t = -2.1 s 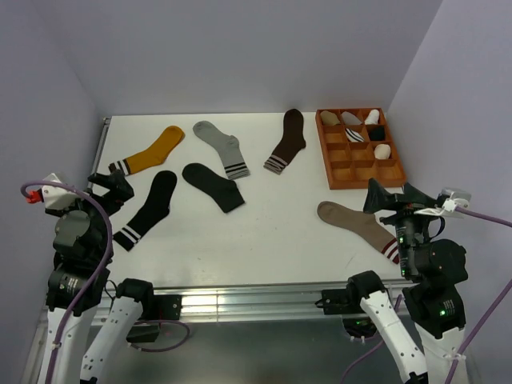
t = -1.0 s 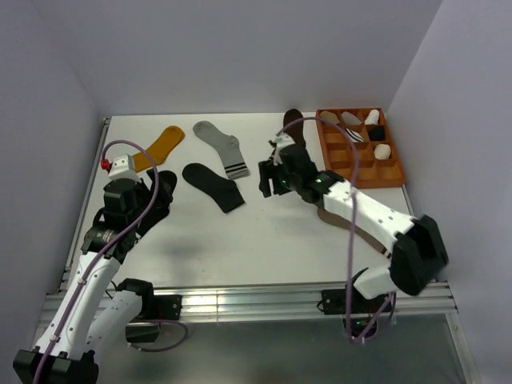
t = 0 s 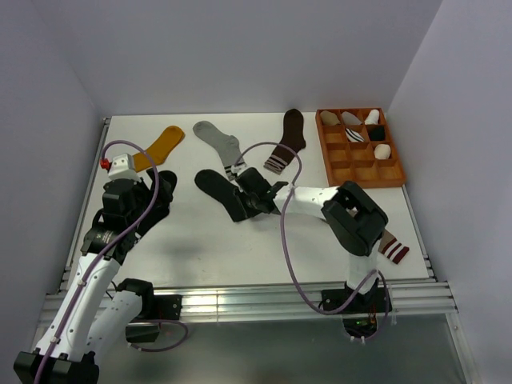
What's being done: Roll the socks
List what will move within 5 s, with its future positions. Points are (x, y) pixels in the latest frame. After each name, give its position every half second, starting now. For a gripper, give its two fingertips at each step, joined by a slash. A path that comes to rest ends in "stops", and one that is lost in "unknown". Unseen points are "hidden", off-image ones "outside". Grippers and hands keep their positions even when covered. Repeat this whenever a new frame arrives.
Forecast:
plain black sock: (225, 194) (226, 225) (226, 226) (243, 219) (260, 212) stops
robot's left gripper: (140, 192)/(168, 184) (141, 192)/(169, 183) (136, 191)/(164, 182) (137, 192)/(164, 182) (137, 192)/(164, 183) (137, 192)/(164, 183) (136, 192)/(163, 182) (134, 192)/(161, 182) (133, 192)/(161, 182) (148, 195)/(175, 187) (184, 207)/(207, 200)
robot's right gripper: (245, 213)/(250, 211) (223, 231)/(229, 226) (217, 208)/(219, 206) (265, 197)/(270, 196) (251, 217)/(257, 215) (236, 225)/(242, 221) (227, 234)/(237, 227) (230, 235)/(237, 229) (233, 231)/(234, 231) (238, 234)/(238, 234) (240, 234)/(240, 234)

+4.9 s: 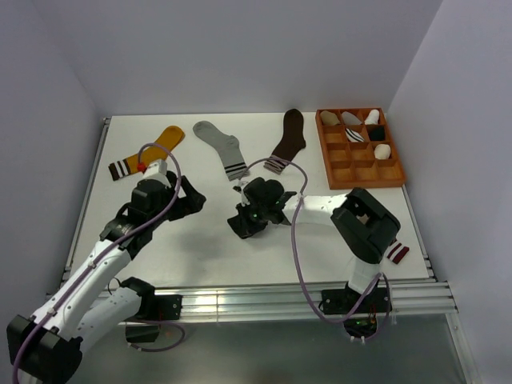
robot's left gripper: (180, 204)/(204, 197) (205, 223)/(225, 211) (218, 226)/(233, 215) (224, 225)/(235, 217) (228, 225)/(231, 223) (232, 223)/(232, 223) (232, 225)/(232, 225) (233, 225)/(233, 225) (233, 225)/(233, 225) (234, 225)/(234, 225) (225, 227)/(232, 222)
robot's right gripper: (240, 234)/(240, 234) (240, 231)/(240, 231) (240, 234)/(240, 234) (240, 234)/(240, 234) (241, 235)/(241, 235) (243, 232)/(248, 231) (241, 234)/(251, 228) (241, 241)/(250, 233) (238, 245)/(246, 236) (243, 236)/(243, 236) (246, 234)/(246, 234)

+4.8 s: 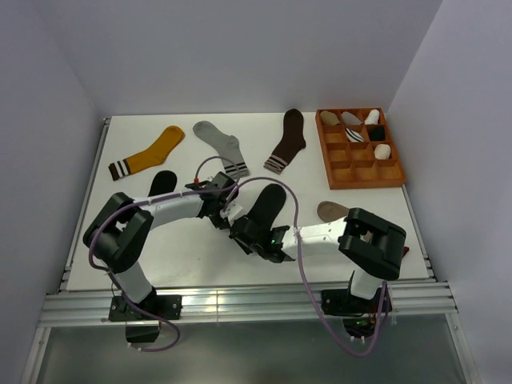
robot's left gripper: (231, 226)/(234, 223) (221, 227)/(232, 218) (232, 229)/(239, 223) (236, 234)/(239, 232) (242, 233)/(245, 230) (243, 231)/(248, 228) (243, 230)/(248, 226) (246, 227)/(250, 223) (248, 225)/(248, 225) (243, 224)/(243, 224) (239, 223)/(239, 223)
robot's right gripper: (243, 237)/(243, 237) (253, 230)/(253, 230) (255, 236)/(255, 236) (257, 235)/(257, 235) (257, 235)/(257, 235) (257, 236)/(257, 236) (256, 236)/(256, 236) (256, 236)/(256, 236) (256, 234)/(257, 235) (265, 228)/(273, 229) (249, 230)/(253, 229)

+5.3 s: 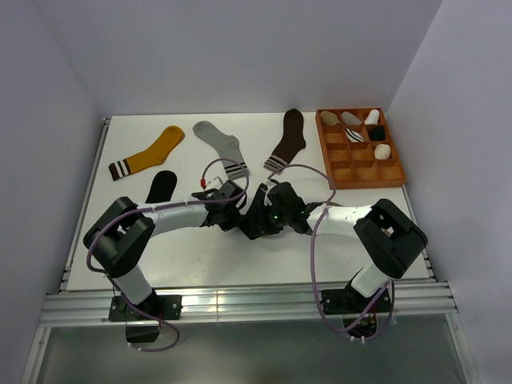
plain black sock: (262, 211) (262, 211) (262, 210) (262, 210) (262, 210) (261, 210) (260, 209) (257, 212) (254, 216) stops
robot's left gripper: (239, 223)/(239, 223) (239, 223)/(239, 223) (238, 223)/(238, 223) (239, 223)/(239, 223) (239, 223)/(239, 223) (238, 222)/(238, 222) (235, 220)/(235, 220) (218, 224)/(230, 217) (213, 231)/(227, 219) (219, 233)/(232, 223) (226, 233)/(236, 225)
robot's right gripper: (251, 233)/(254, 232) (251, 227)/(257, 225) (245, 238)/(251, 233) (247, 240)/(252, 235) (244, 238)/(250, 232) (245, 237)/(250, 232) (246, 231)/(246, 231) (244, 236)/(244, 236) (245, 235)/(245, 235) (247, 238)/(247, 238) (248, 237)/(248, 237)

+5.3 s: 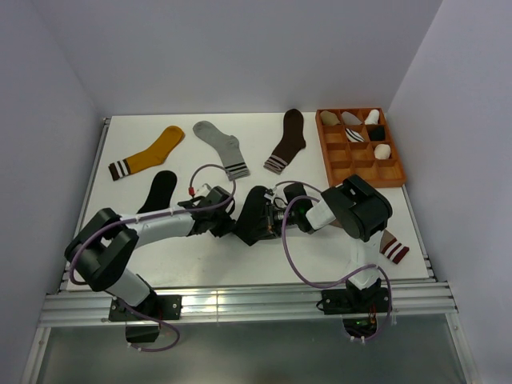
robot's left gripper: (232, 229)/(235, 227) (237, 224)/(237, 224) (234, 224)/(234, 224) (234, 224)/(234, 224) (234, 225)/(234, 225) (234, 225)/(234, 225) (234, 224)/(234, 224) (233, 224)/(235, 224) (222, 227)/(237, 218) (232, 228)/(245, 218) (234, 232)/(244, 224)
robot's right gripper: (248, 237)/(248, 237) (253, 230)/(256, 231) (249, 228)/(252, 228) (245, 235)/(251, 231) (241, 240)/(247, 234) (240, 238)/(246, 232) (242, 242)/(246, 237) (245, 240)/(245, 240) (254, 238)/(254, 238) (255, 242)/(255, 242) (258, 241)/(258, 241)

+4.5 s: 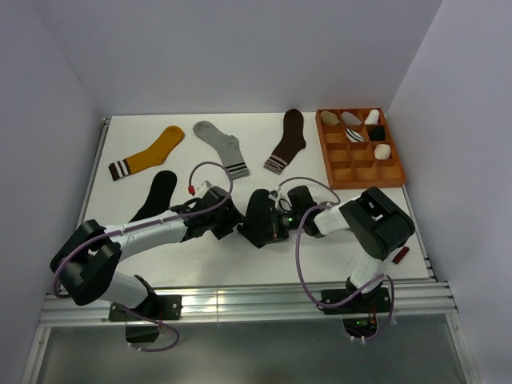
plain black sock: (258, 219) (260, 218) (260, 218) (261, 218) (260, 218) (259, 218) (255, 220) (249, 222) (243, 224) stops
robot's left gripper: (233, 229)/(245, 219) (234, 232)/(244, 224) (237, 232)/(244, 227) (244, 227)/(244, 227) (242, 225)/(242, 225) (240, 225)/(241, 225) (239, 225)/(239, 225) (227, 224)/(236, 221) (200, 220)/(216, 209) (208, 234)/(221, 223) (215, 235)/(227, 226)
robot's right gripper: (256, 241)/(256, 241) (258, 241)/(258, 241) (258, 241)/(258, 241) (259, 240)/(260, 240) (256, 228)/(266, 224) (246, 238)/(255, 229) (247, 243)/(254, 235) (246, 237)/(246, 237) (239, 242)/(239, 242) stops

